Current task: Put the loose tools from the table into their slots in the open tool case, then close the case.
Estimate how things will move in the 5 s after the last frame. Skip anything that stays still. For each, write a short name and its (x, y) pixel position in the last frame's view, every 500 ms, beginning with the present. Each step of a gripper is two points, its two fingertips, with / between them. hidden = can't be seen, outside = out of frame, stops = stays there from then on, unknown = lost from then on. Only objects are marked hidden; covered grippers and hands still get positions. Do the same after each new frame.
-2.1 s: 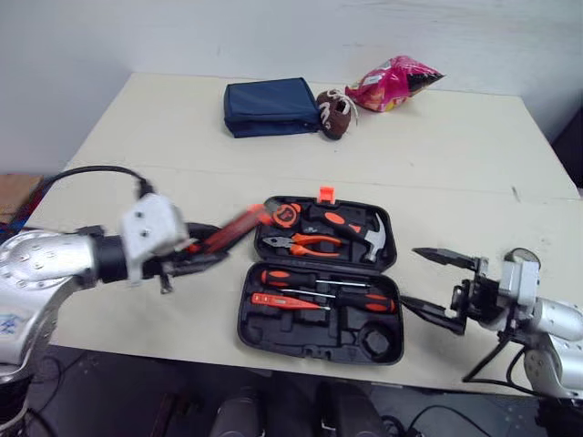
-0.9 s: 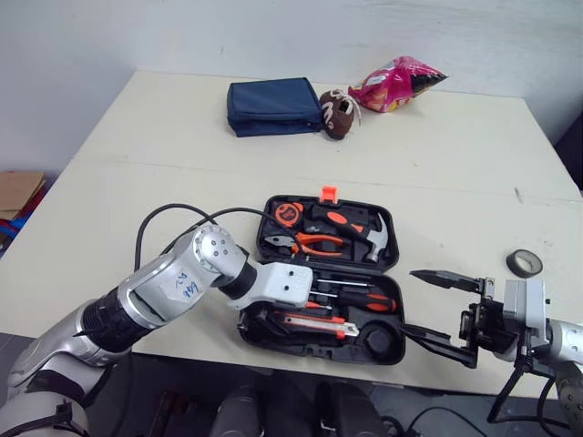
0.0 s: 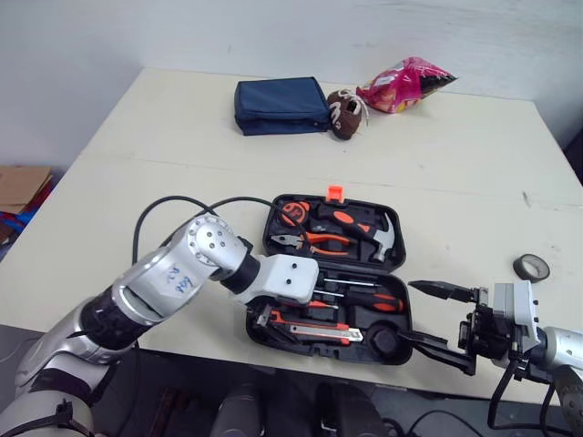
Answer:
black tape roll: (531, 268) (528, 267) (531, 268) (524, 267) (525, 266) (522, 263) (515, 257) (517, 258) (517, 258) (507, 254) (469, 246)
left gripper: (308, 320)/(302, 345) (322, 322)/(318, 329) (325, 326)/(322, 332) (316, 321)/(315, 329) (234, 226)/(248, 256) (140, 218)/(166, 246) (170, 210)/(192, 242) (255, 217)/(265, 266) (296, 240)/(298, 300) (296, 241)/(293, 304) (296, 244)/(293, 310)
right gripper: (407, 283)/(396, 332) (414, 299)/(404, 349) (421, 308)/(411, 357) (436, 306)/(423, 352) (544, 292)/(503, 321) outside outside (551, 254)/(518, 282) (520, 251)/(497, 276) (501, 256)/(486, 270) (466, 250)/(460, 259)

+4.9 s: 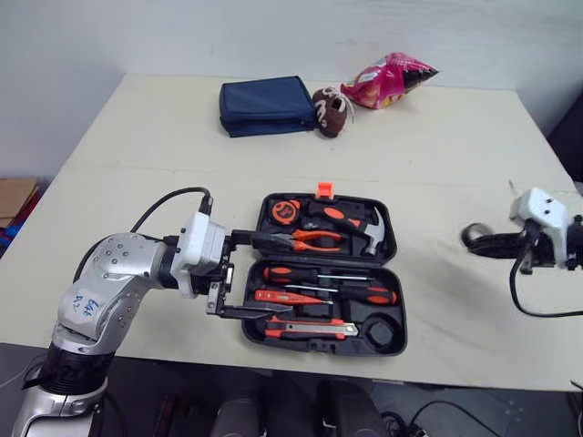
black tape roll: (477, 237) (435, 285) (393, 333) (390, 332) (390, 334) (390, 336) (391, 337) (393, 339) (393, 339) (388, 336) (386, 336)
black tool case with orange latch: (325, 274) (331, 275) (336, 276) (334, 277) (335, 276) (336, 276) (337, 276) (338, 277) (336, 276) (333, 274) (332, 274)
left gripper: (296, 243)/(293, 310) (294, 248)/(291, 311) (291, 252)/(288, 312) (291, 250)/(288, 310) (285, 247)/(282, 306) (279, 245)/(277, 302) (269, 246)/(268, 286) (258, 249)/(258, 267) (261, 252)/(261, 256) (261, 244)/(264, 253) (241, 222)/(256, 234)
right gripper: (474, 240)/(467, 249) (435, 290)/(429, 302) (397, 339)/(390, 355) (394, 338)/(386, 354) (382, 337)/(378, 348) (370, 336)/(370, 343) (383, 314)/(383, 319) (403, 286)/(403, 290) (406, 271)/(406, 275) (406, 269)/(403, 276) (421, 257)/(416, 264)

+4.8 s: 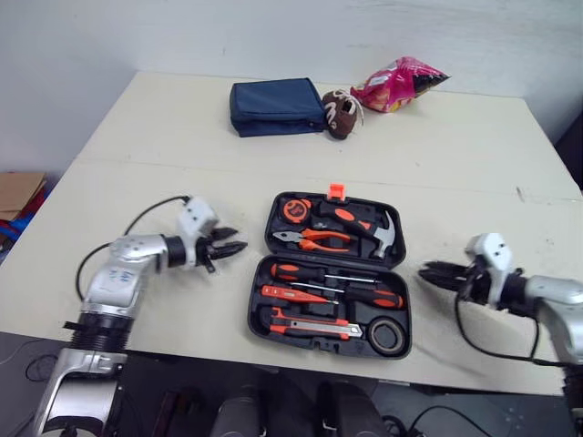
orange utility knife: (314, 326) (314, 326) (317, 325) (315, 325) (318, 307) (318, 292) (321, 293) hidden hidden hidden hidden
black tape roll: (386, 336) (386, 336) (390, 337) (388, 336) (388, 314) (386, 297) (388, 299) hidden hidden hidden hidden
black tool case with orange latch: (332, 274) (332, 274) (334, 273) (332, 273) (336, 251) (340, 243) (343, 269) (342, 277) (334, 270) (325, 258) (330, 259)
left gripper: (239, 231)/(248, 244) (244, 208)/(269, 219) (276, 226)/(281, 233) (284, 225)/(291, 231) (277, 210)/(283, 217) (260, 204)/(268, 218) (229, 212)/(245, 237) (233, 209)/(244, 226) (278, 225)/(278, 230) (266, 242)/(266, 247) (273, 227)/(273, 230)
right gripper: (424, 264)/(418, 273) (418, 248)/(413, 251) (394, 249)/(390, 256) (388, 244)/(384, 250) (394, 226)/(390, 233) (414, 221)/(402, 231) (442, 269)/(421, 288) (430, 317)/(422, 334) (391, 307)/(390, 310) (388, 258)/(387, 262) (406, 249)/(405, 253)

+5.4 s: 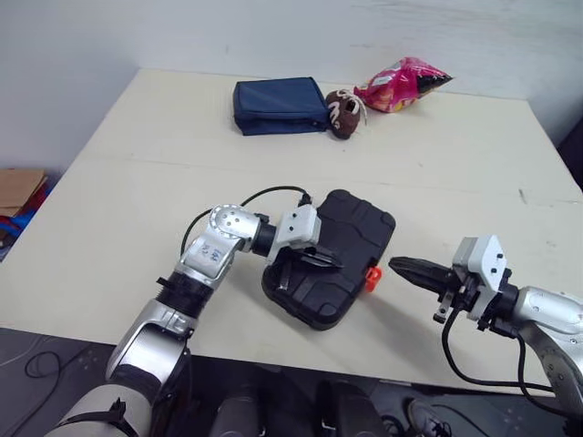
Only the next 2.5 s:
left gripper: (343, 262)/(343, 267) (352, 252)/(351, 256) (354, 247)/(353, 252) (311, 237)/(314, 249) (257, 224)/(265, 246) (203, 212)/(216, 244)
right gripper: (389, 260)/(389, 264) (389, 294)/(388, 297) (369, 288)/(368, 292) (390, 266)/(383, 282) (422, 242)/(408, 272) (454, 219)/(433, 262)

